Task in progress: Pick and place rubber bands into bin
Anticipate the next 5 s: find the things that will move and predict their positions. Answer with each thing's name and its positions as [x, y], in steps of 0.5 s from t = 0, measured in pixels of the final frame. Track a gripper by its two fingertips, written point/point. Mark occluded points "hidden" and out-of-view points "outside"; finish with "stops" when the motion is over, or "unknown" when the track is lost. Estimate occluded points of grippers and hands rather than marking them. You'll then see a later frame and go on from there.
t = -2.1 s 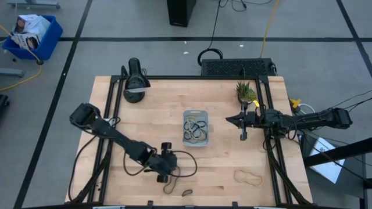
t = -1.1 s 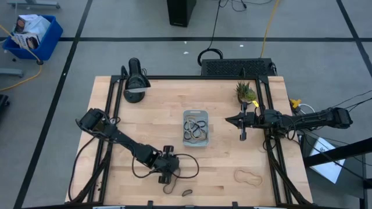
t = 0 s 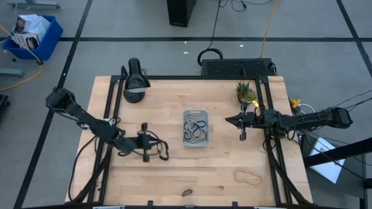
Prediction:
large black rubber band: [163, 150] [162, 136] [188, 129] [197, 125] stops
robot's left gripper: [163, 141]/[163, 142] [165, 131]/[165, 131] [188, 120]/[188, 120] [195, 122]/[196, 123] [194, 115]/[196, 125] [175, 117]/[175, 120] [161, 124]/[161, 124] [156, 127]/[156, 127] stops
robot's right gripper: [226, 117]/[226, 117] [226, 117]/[226, 117] [226, 117]/[226, 117] [226, 118]/[226, 118] [226, 118]/[226, 118] [226, 118]/[226, 118] [226, 118]/[226, 118] [226, 118]/[226, 118] [225, 125]/[225, 125] [230, 149]/[230, 149] [237, 168]/[237, 167]

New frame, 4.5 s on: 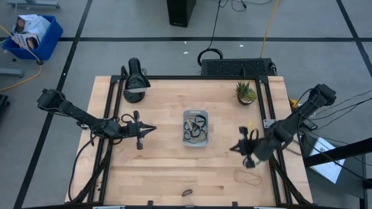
tan rubber band: [248, 178] [248, 178] [248, 178] [247, 176] [243, 168] [236, 156] [226, 146] [212, 135] [201, 127] [199, 131] [199, 133]
robot's right gripper: [230, 149]/[230, 149] [237, 168]/[237, 167] [242, 176]/[241, 169] [242, 170]/[242, 168] [232, 166]/[232, 166] [229, 152]/[229, 152] [221, 141]/[221, 141] [209, 126]/[209, 126] [199, 119]/[199, 119] [197, 123]/[197, 119] [202, 120]/[202, 113]

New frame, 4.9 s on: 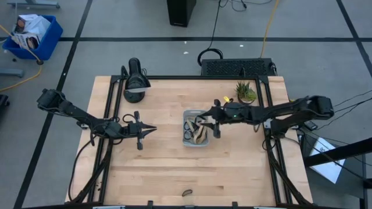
robot's left gripper: [157, 128]/[157, 129] [157, 128]/[157, 130] [157, 128]/[157, 130] [157, 128]/[157, 129] [157, 128]/[157, 129] [157, 124]/[157, 126] [157, 123]/[157, 125] [158, 128]/[158, 130] [164, 141]/[164, 143] [181, 156]/[181, 159] [182, 177]/[179, 186]
robot's right gripper: [199, 122]/[200, 114] [214, 121]/[213, 120] [230, 125]/[230, 125] [231, 125]/[231, 125] [230, 126]/[230, 126] stops

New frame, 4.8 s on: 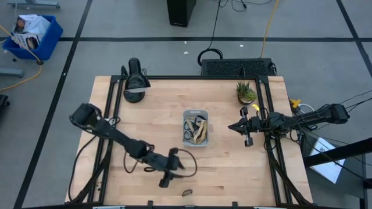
small black rubber band: [187, 193] [187, 193] [187, 193] [187, 190] [187, 187] [183, 170] [168, 147] [177, 140] [186, 133] [191, 129] [191, 129]
robot's left gripper: [185, 168]/[183, 176] [186, 180]/[183, 190] [186, 189]/[183, 199] [188, 186]/[186, 197] [187, 188]/[187, 189] [185, 173]/[185, 173] [167, 145]/[167, 145] [178, 132]/[178, 133] [195, 128]/[195, 128] [195, 127]/[195, 134] [190, 130]/[188, 138]

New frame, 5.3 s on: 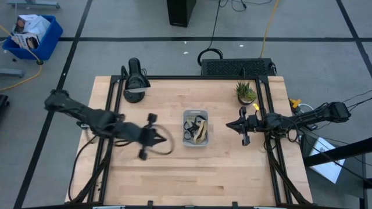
robot's left gripper: [169, 137]/[169, 138] [155, 135]/[155, 135] [149, 134]/[149, 134] [150, 129]/[150, 129] [150, 130]/[150, 130] stops

